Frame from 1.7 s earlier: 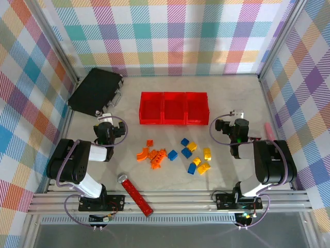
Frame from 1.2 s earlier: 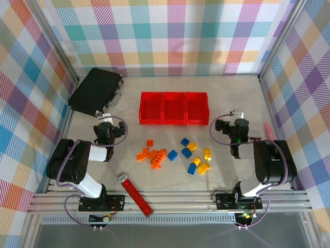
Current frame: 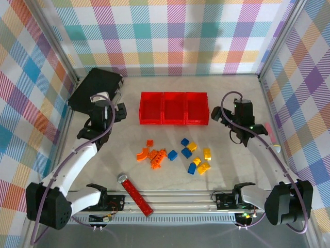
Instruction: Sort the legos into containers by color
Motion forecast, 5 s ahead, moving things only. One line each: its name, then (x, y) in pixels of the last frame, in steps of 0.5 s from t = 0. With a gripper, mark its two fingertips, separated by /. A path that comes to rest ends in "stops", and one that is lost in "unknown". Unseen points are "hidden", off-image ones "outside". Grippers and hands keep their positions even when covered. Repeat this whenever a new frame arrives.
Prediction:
yellow lego brick: (192, 147) (192, 147) (192, 147) (193, 147) (193, 147) (194, 142) (193, 129) (197, 113) (198, 108) (196, 113) (195, 115)
robot's left gripper: (99, 110)/(119, 105) (106, 128)/(125, 123) (110, 131)/(128, 126) (109, 132)/(127, 127) (111, 132)/(128, 128) stops
robot's right gripper: (216, 112)/(232, 119) (197, 142)/(213, 145) (185, 148)/(201, 144) (184, 149)/(197, 144) (187, 146)/(198, 143) (191, 147)/(198, 145) (191, 129)/(198, 127) (195, 104)/(202, 103) (194, 108)/(201, 107) (194, 108)/(204, 107) (205, 126)/(217, 127)

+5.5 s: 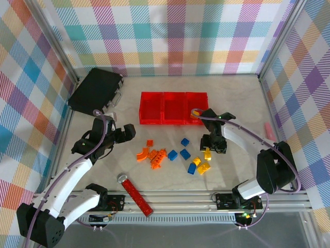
long yellow lego brick: (207, 154) (207, 154) (207, 152) (203, 134) (195, 103) (194, 104) (193, 105) stops
robot's right gripper: (205, 150)/(217, 152) (203, 150)/(213, 151) (204, 153)/(211, 154) (198, 123)/(203, 124) (195, 101)/(199, 100) (194, 103)/(200, 102) (194, 105)/(205, 104) (204, 136)/(215, 138) (198, 157)/(210, 158) (194, 160)/(205, 158) (192, 161)/(203, 158)

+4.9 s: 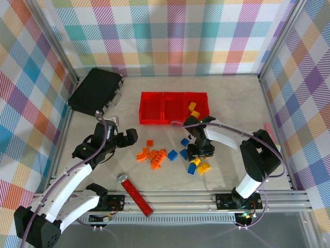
small yellow lego brick: (196, 161) (197, 161) (199, 162) (198, 133) (197, 116) (197, 109) (198, 106) stops
robot's right gripper: (192, 161)/(203, 158) (192, 162)/(202, 159) (195, 161)/(201, 159) (195, 143)/(201, 141) (192, 100)/(197, 99) (193, 103)/(199, 102) (192, 103)/(204, 102) (203, 130)/(217, 134) (216, 155)/(227, 166) (206, 158)/(216, 168) (202, 161)/(212, 170)

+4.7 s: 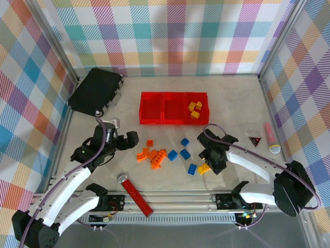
long yellow lego brick: (204, 168) (204, 168) (203, 169) (205, 166) (200, 137) (194, 108) (191, 110) stops
robot's left gripper: (118, 139)/(135, 136) (118, 140)/(135, 137) (117, 140)/(135, 137) (117, 140)/(135, 137) (117, 140)/(135, 136) (114, 141)/(133, 137) (114, 142)/(132, 138) (129, 143)/(147, 142) (156, 135)/(174, 140) (174, 138)/(189, 149) (180, 138)/(191, 148)
robot's right gripper: (204, 159)/(214, 169) (202, 162)/(210, 171) (201, 165)/(208, 172) (204, 163)/(209, 167) (201, 114)/(207, 116) (192, 98)/(198, 98) (189, 100)/(200, 100) (196, 95)/(211, 96) (210, 135)/(227, 137) (217, 145)/(233, 149) (217, 146)/(233, 151)

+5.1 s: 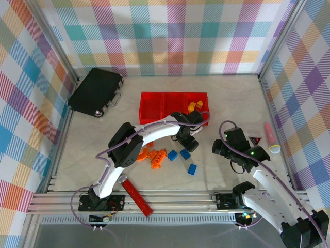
robot's left gripper: (180, 137)/(191, 148) (183, 139)/(190, 145) (182, 140)/(186, 143) (176, 122)/(181, 124) (168, 103)/(173, 103) (170, 105)/(175, 106) (168, 106)/(177, 108) (159, 105)/(175, 109) (159, 129)/(170, 139) (171, 149)/(178, 159) (169, 148)/(176, 158)

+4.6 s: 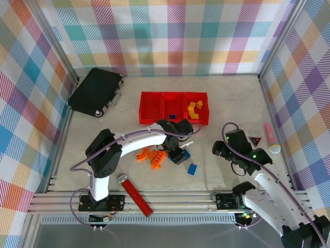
blue lego brick: (172, 155) (172, 155) (172, 154) (173, 152) hidden hidden (172, 105) stops
robot's left gripper: (172, 151)/(179, 160) (168, 148)/(175, 158) (170, 152)/(174, 156) (171, 149)/(175, 153) (172, 110)/(176, 113) (169, 102)/(173, 104) (170, 100)/(179, 103) (161, 94)/(175, 99) (151, 128)/(166, 127) (166, 148)/(180, 143) (176, 156)/(188, 150)

